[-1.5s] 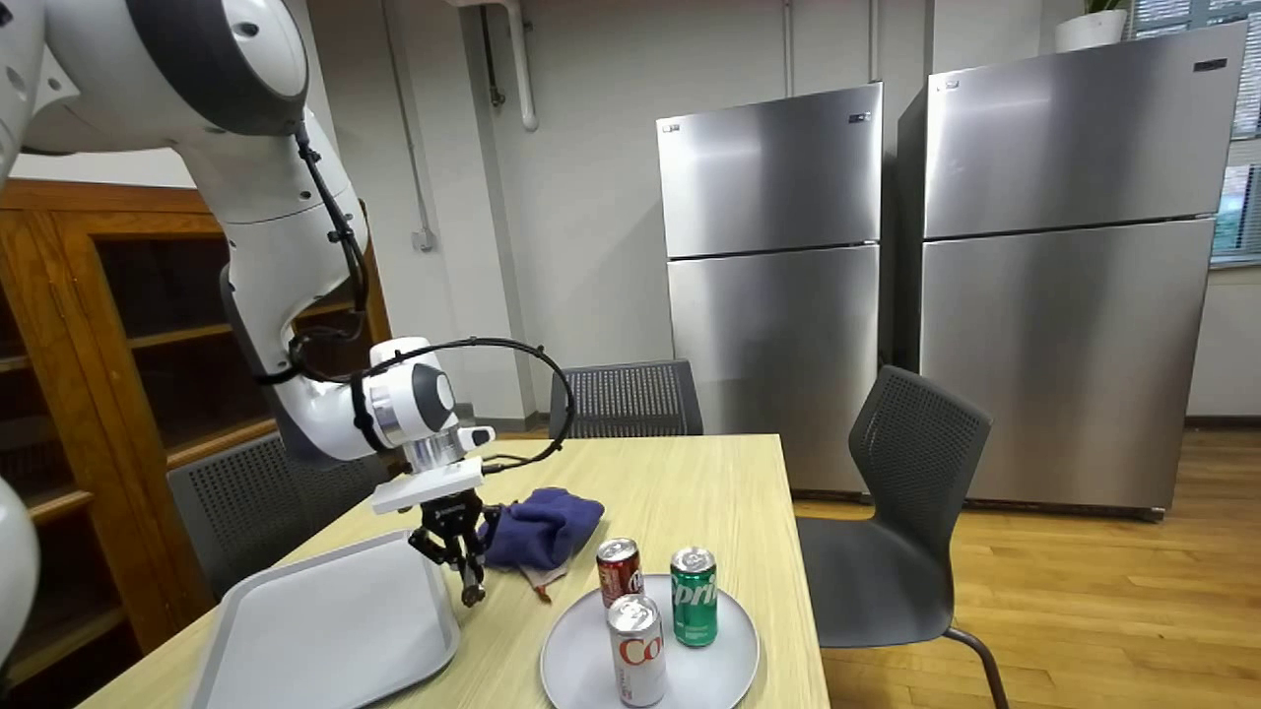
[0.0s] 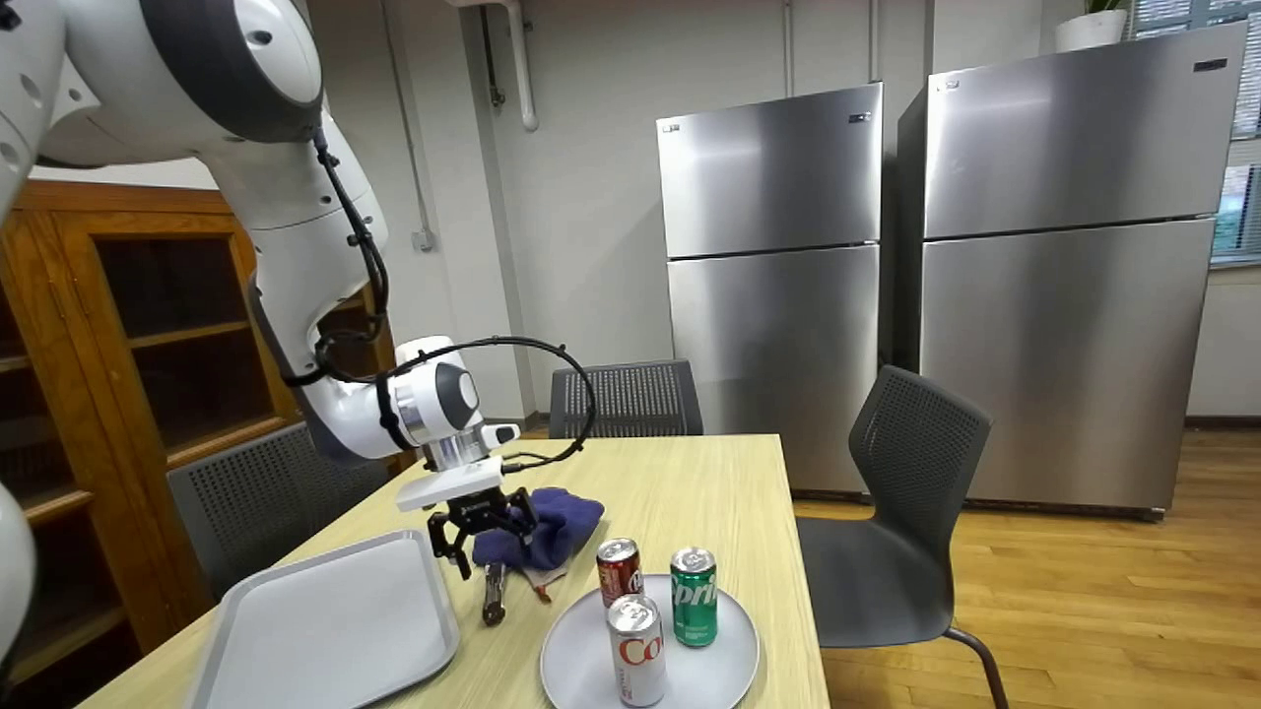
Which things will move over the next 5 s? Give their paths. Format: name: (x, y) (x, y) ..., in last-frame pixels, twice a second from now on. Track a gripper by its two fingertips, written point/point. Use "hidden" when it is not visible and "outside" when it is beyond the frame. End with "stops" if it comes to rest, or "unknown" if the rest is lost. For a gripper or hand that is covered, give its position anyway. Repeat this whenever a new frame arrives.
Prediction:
gripper: (527, 558)/(471, 576) (544, 534)/(489, 550) (580, 518)/(525, 532) (630, 520)/(574, 530) (654, 533)/(597, 540) (638, 562)/(581, 561) (634, 589)/(575, 587) (636, 587)/(577, 584) (641, 577)/(582, 575) (645, 563)/(588, 561) (636, 565)/(598, 564)

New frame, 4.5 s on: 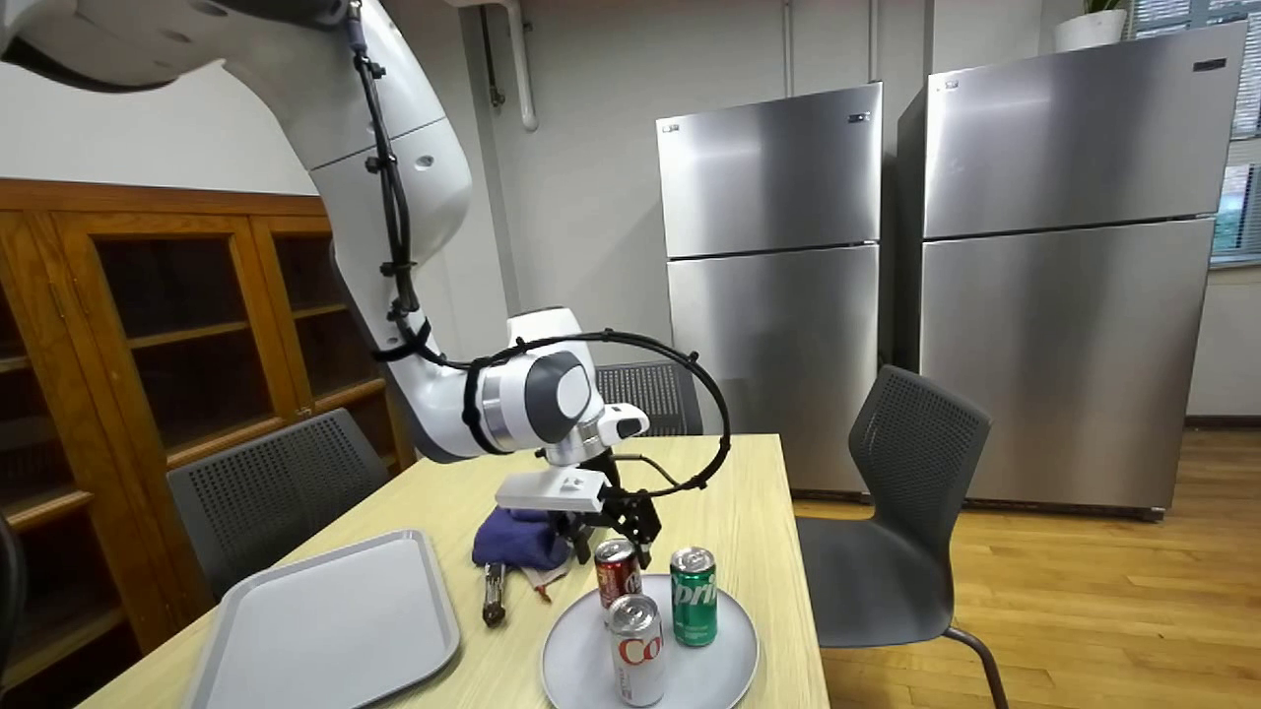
red soda can: (619, 579) (614, 579) (601, 566) (566, 539) (495, 523) (426, 519) (380, 519) (364, 524) (354, 529) (359, 536) (364, 542)
gripper: (645, 563)/(588, 562) (636, 565)/(598, 564) (626, 557)/(587, 557) (587, 517)/(550, 522) (514, 498)/(477, 506) (442, 496)/(405, 507) (393, 493)/(354, 505) (371, 497)/(332, 508) (376, 509)/(338, 519) (382, 515)/(344, 526) (394, 497)/(339, 513)

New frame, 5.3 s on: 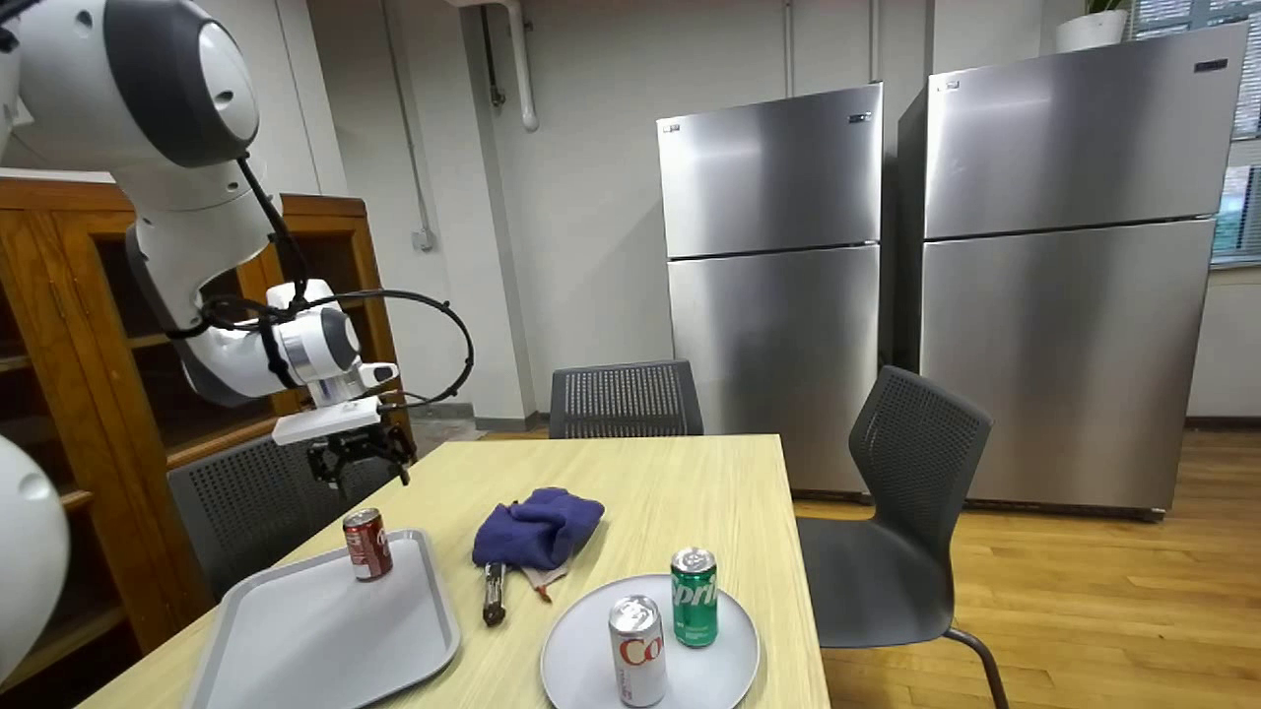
gripper: (406, 481)/(352, 497) (444, 468)/(391, 482) (486, 479)/(434, 489) (540, 501)/(487, 503) (601, 526)/(548, 519) (635, 549)/(581, 536) (644, 591)/(590, 569) (645, 618)/(593, 588) (646, 636)/(597, 602) (656, 640)/(605, 606) (654, 641)/(619, 618)

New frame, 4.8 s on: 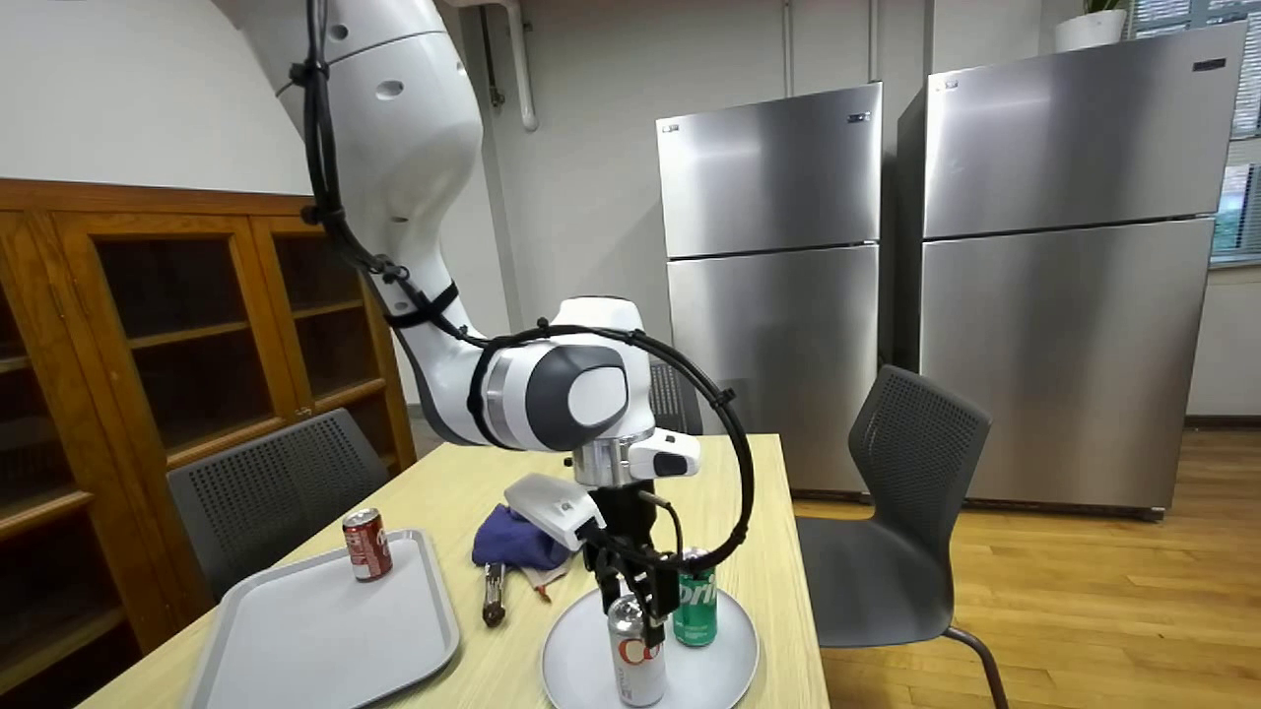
silver Diet Coke can: (636, 652) (635, 644) (608, 597) (555, 561) (486, 534) (425, 521) (387, 532) (378, 559) (381, 582) stops
gripper: (657, 642)/(613, 613) (651, 636)/(616, 615) (628, 591)/(592, 578) (580, 537)/(545, 533) (500, 511)/(466, 511) (435, 497)/(400, 501) (398, 512)/(361, 518) (392, 534)/(355, 542) (397, 556)/(360, 564) (422, 535)/(366, 546) (465, 511)/(413, 519)

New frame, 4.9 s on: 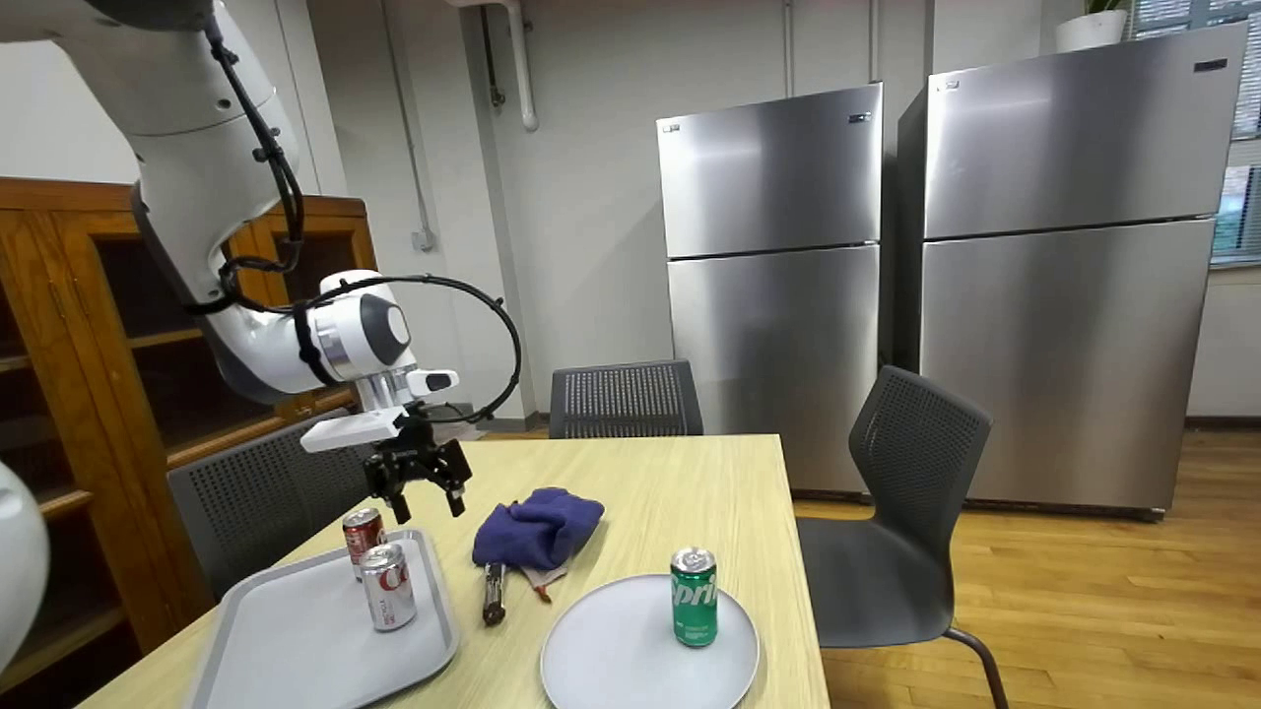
gripper: (459, 513)/(407, 521) (503, 511)/(452, 515) (565, 530)/(514, 524) (635, 551)/(584, 535) (674, 562)/(624, 538) (684, 564)/(640, 534) (697, 561)/(656, 531) (705, 568)/(665, 538) (710, 579)/(671, 548) (707, 587)/(675, 562) (702, 585)/(676, 564)

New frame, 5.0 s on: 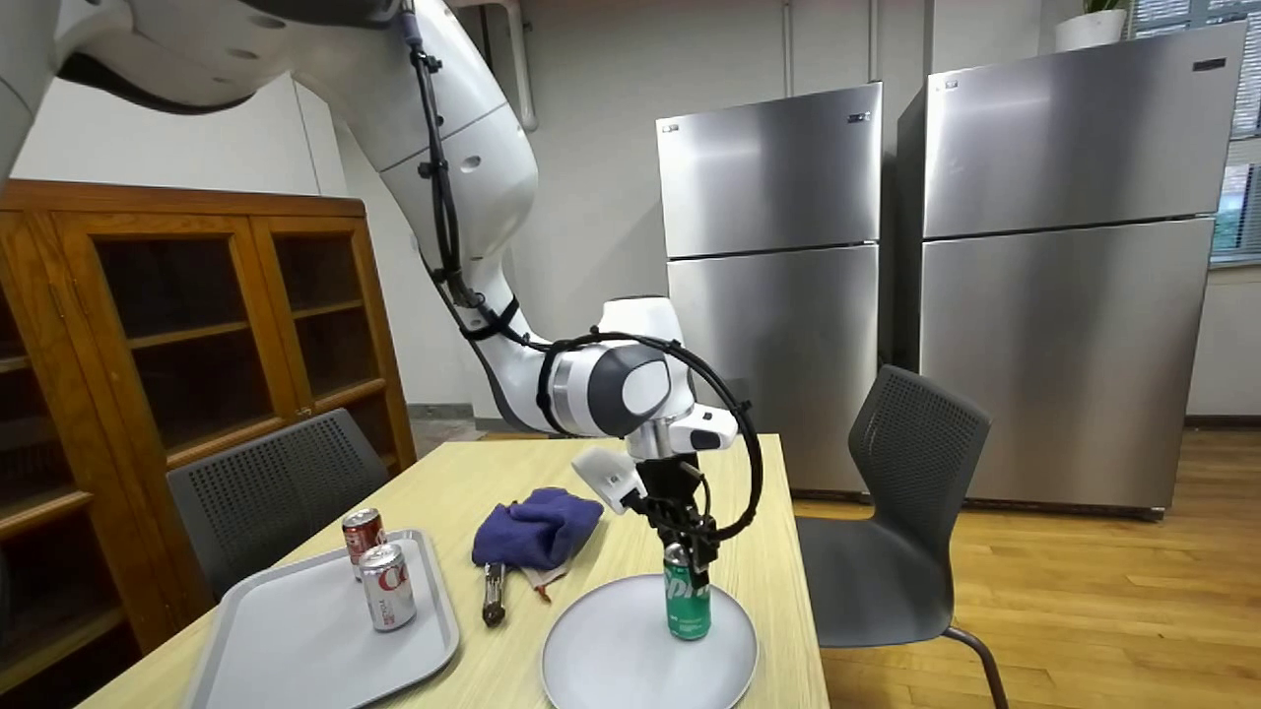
green Sprite can: (686, 591) (651, 554) (585, 510) (506, 480) (443, 469) (395, 474) (346, 485) (302, 514) (281, 552) (280, 580) (289, 593)
gripper: (702, 585)/(676, 564) (665, 547)/(639, 533) (595, 498)/(571, 491) (514, 464)/(490, 461) (454, 454)/(429, 453) (400, 453)/(372, 452) (362, 467)/(331, 467) (317, 496)/(282, 496) (301, 532)/(263, 533) (300, 562)/(263, 562) (309, 573)/(273, 571)

